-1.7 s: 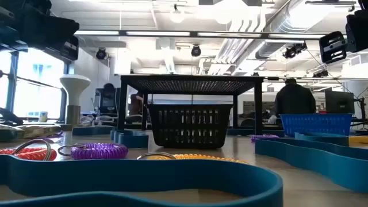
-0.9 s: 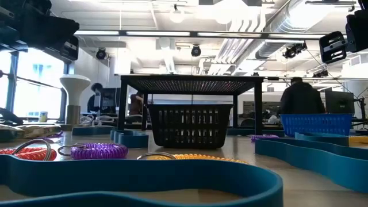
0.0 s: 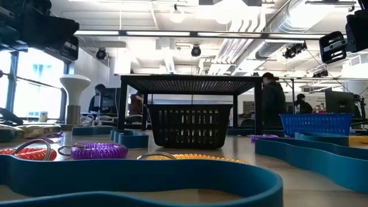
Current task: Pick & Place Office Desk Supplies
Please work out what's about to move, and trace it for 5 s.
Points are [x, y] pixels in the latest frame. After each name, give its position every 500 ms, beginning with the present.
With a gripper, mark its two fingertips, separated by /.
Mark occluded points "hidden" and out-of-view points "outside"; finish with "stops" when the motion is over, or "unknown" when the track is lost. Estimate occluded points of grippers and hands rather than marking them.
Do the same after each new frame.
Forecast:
robot's left gripper: [79, 28]/[76, 26] [79, 28]/[76, 26] [79, 28]/[76, 26] [79, 28]/[76, 26] [79, 28]/[76, 26] [79, 27]/[76, 25] [81, 26]/[78, 24] [83, 12]/[81, 10] [83, 11]/[81, 10] [82, 12]/[79, 10] [88, 20]/[86, 18]
robot's right gripper: [356, 15]/[352, 17] [356, 15]/[352, 17] [356, 15]/[352, 17] [356, 15]/[352, 17] [356, 15]/[352, 17] [357, 15]/[352, 17] [345, 10]/[342, 12] outside [292, 52]/[290, 52] [300, 93]/[288, 91] [283, 126]/[274, 120]

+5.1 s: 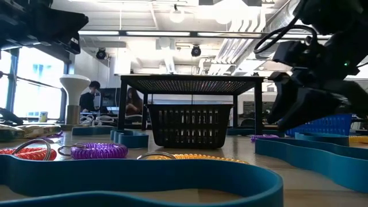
purple coil keychain: [265, 139] [265, 139] [265, 139] [277, 122] [297, 103] [332, 91] hidden hidden hidden hidden hidden
robot's left gripper: [89, 21]/[87, 19] [89, 18]/[87, 17] [85, 16]/[83, 14] [85, 16]/[83, 14] [86, 16]/[84, 14] [86, 21]/[84, 18] [86, 21]/[84, 19] [86, 23]/[84, 20] [86, 23]/[84, 21] [85, 30]/[83, 28] [85, 30]/[83, 28]
robot's right gripper: [277, 128]/[268, 122] [268, 143]/[263, 138] [268, 144]/[267, 143] [271, 140]/[271, 140] [301, 97]/[300, 97] [321, 79]/[321, 79] [321, 90]/[322, 90] [314, 105]/[316, 104] [302, 102]/[313, 95] [313, 98]/[315, 100] [325, 101]/[310, 104]

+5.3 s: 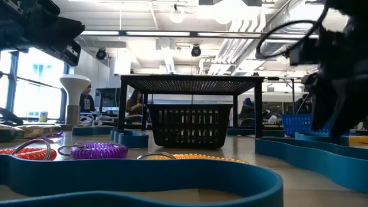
teal rubber band: [322, 139] [322, 139] [320, 139] [324, 101] [347, 46] hidden hidden hidden hidden hidden hidden
robot's left gripper: [85, 30]/[83, 28] [85, 30]/[83, 28] [85, 30]/[83, 28] [85, 30]/[83, 28] [85, 30]/[83, 28] [85, 30]/[83, 28] outside outside outside outside outside
robot's right gripper: [331, 136]/[315, 130] [328, 154]/[320, 147] [317, 147]/[316, 147] [311, 80]/[311, 80] outside outside outside outside outside outside outside

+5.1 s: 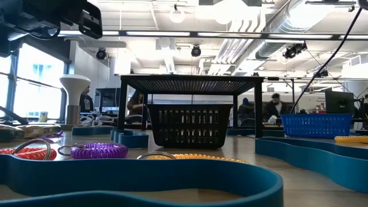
robot's right gripper: outside outside outside outside outside outside/[342, 43] outside/[327, 70] outside/[324, 94] outside/[345, 138] outside/[347, 142] outside/[349, 147]

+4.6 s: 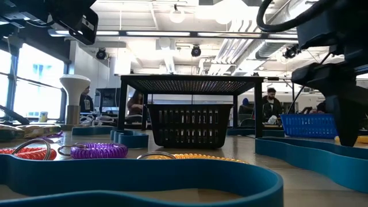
yellow coil keychain: hidden hidden hidden [353, 143] [350, 133] [337, 85] [325, 59] [316, 66] [312, 83] [313, 102] hidden
robot's right gripper: outside/[348, 142] outside/[346, 147] [351, 151]/[332, 145] [336, 160]/[334, 160] [329, 134]/[329, 134] [309, 64]/[309, 64] [315, 54]/[315, 54] [311, 61]/[311, 60] [318, 82]/[318, 82] [320, 105]/[320, 105] [315, 107]/[321, 102]

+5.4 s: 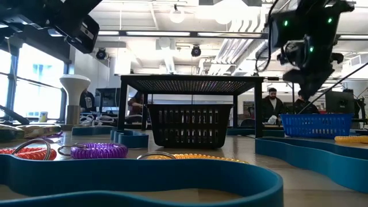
green and yellow snack bar: [6, 133] [6, 133] [6, 133] [6, 133] [6, 133] [4, 132] [2, 132] [35, 93] [123, 5] [153, 36] [173, 56]
robot's left gripper: outside [92, 18]/outside [27, 82]/[17, 73] [3, 97]/[2, 94] outside outside outside outside [130, 9]/outside [176, 61]/[178, 53] [181, 63]/[183, 56]
robot's right gripper: [307, 98]/[312, 94] [274, 57]/[278, 57] outside outside outside outside outside outside outside outside outside

